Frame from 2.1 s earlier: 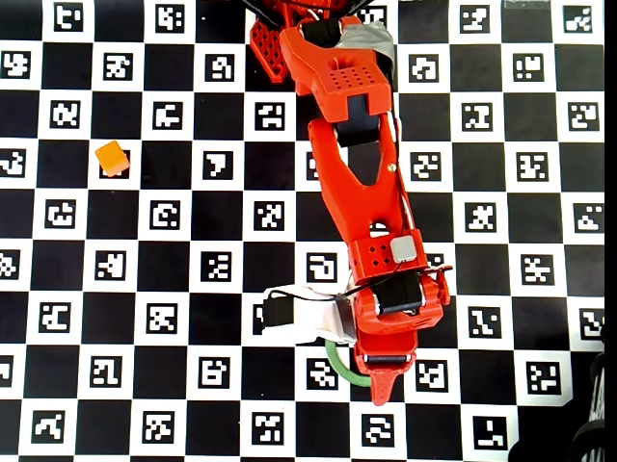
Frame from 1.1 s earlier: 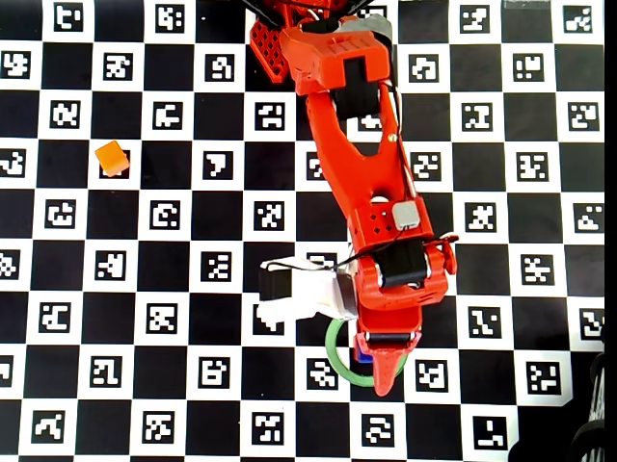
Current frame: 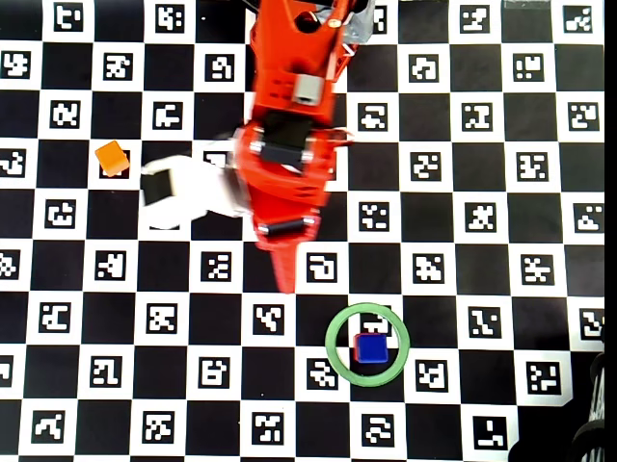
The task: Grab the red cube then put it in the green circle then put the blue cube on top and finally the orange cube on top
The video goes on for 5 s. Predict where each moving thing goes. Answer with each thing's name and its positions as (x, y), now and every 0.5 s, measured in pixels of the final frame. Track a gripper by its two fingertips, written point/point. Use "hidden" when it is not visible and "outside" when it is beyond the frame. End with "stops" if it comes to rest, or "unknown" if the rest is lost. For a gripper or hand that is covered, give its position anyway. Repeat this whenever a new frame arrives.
red robot gripper: (287, 292)/(293, 229) (166, 241)/(162, 175) (113, 204)/(105, 143) (105, 201)/(99, 142) (111, 203)/(104, 146) (114, 205)/(105, 148) (121, 203)/(107, 148) (132, 205)/(108, 150) (128, 192)/(108, 150) (118, 174)/(108, 150) (115, 170)/(105, 146)

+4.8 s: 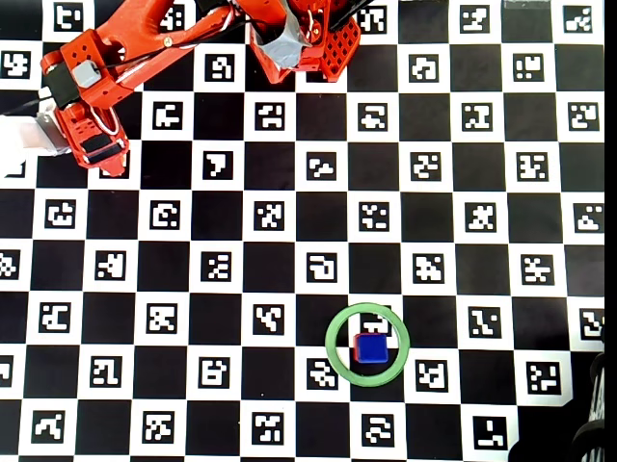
red robot gripper: (118, 174)/(108, 150) (110, 165)/(100, 139) (148, 204)/(144, 177) (186, 243)/(188, 215) (238, 283)/(242, 253) (309, 323)/(311, 292) (369, 356)/(369, 324) (381, 360)/(380, 328) (387, 363)/(385, 331) (382, 367)/(380, 334) (377, 370)/(376, 338)

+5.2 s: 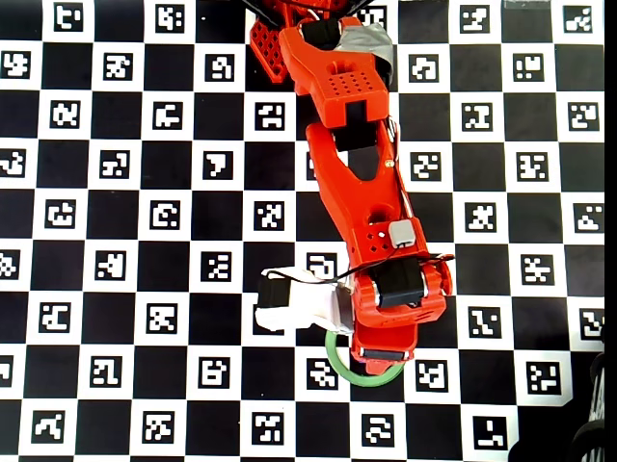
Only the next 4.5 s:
red robot gripper: (375, 372)/(374, 339) (376, 385)/(374, 338) (373, 399)/(374, 337) (374, 398)/(374, 331) (367, 368)/(367, 296) (329, 301)/(331, 245) (296, 213)/(296, 200) (284, 192)/(276, 189) (299, 181)/(290, 179) (314, 170)/(304, 169)

